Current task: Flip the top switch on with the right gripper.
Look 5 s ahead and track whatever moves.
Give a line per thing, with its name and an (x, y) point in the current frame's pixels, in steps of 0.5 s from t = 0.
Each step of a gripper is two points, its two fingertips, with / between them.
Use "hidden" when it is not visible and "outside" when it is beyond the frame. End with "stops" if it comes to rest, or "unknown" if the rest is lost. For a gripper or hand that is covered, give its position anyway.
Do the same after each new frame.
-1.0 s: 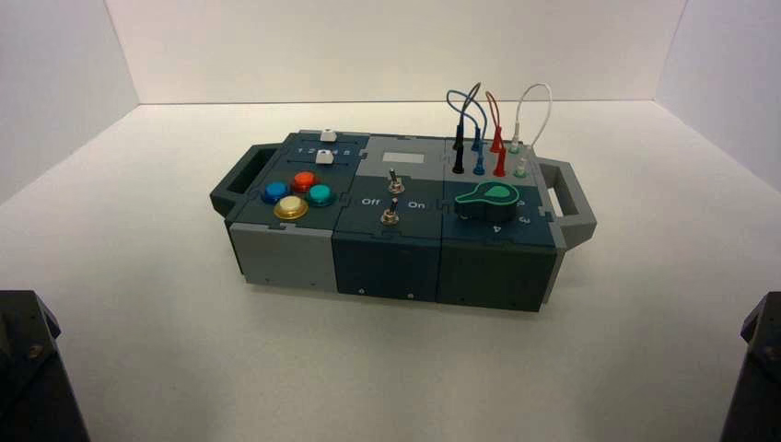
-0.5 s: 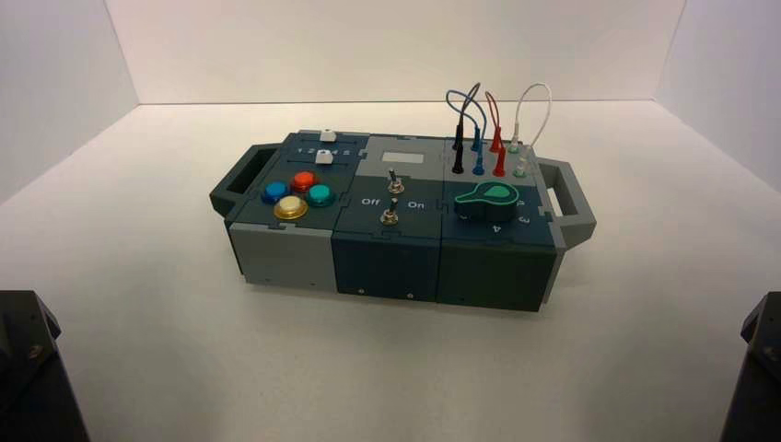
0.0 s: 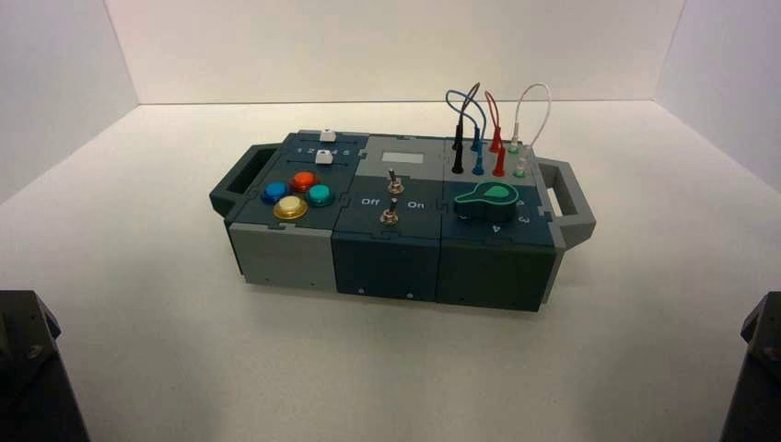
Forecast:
left gripper: outside outside outside (127, 30)/(133, 26) (135, 50)/(141, 46) (139, 60)/(145, 56) (178, 92)/(185, 89) (237, 138)/(243, 136) (259, 172)/(265, 172) (266, 166)/(272, 165) (266, 167)/(272, 166)
right gripper: outside (521, 1)/(525, 5) (413, 79)/(418, 82) (371, 144)/(377, 145) (364, 169)/(370, 170) (375, 185)/(381, 186) (372, 179)/(378, 181) (368, 175)/(374, 176) (365, 182)/(371, 183) (372, 182)/(378, 183) (382, 182)/(388, 183)

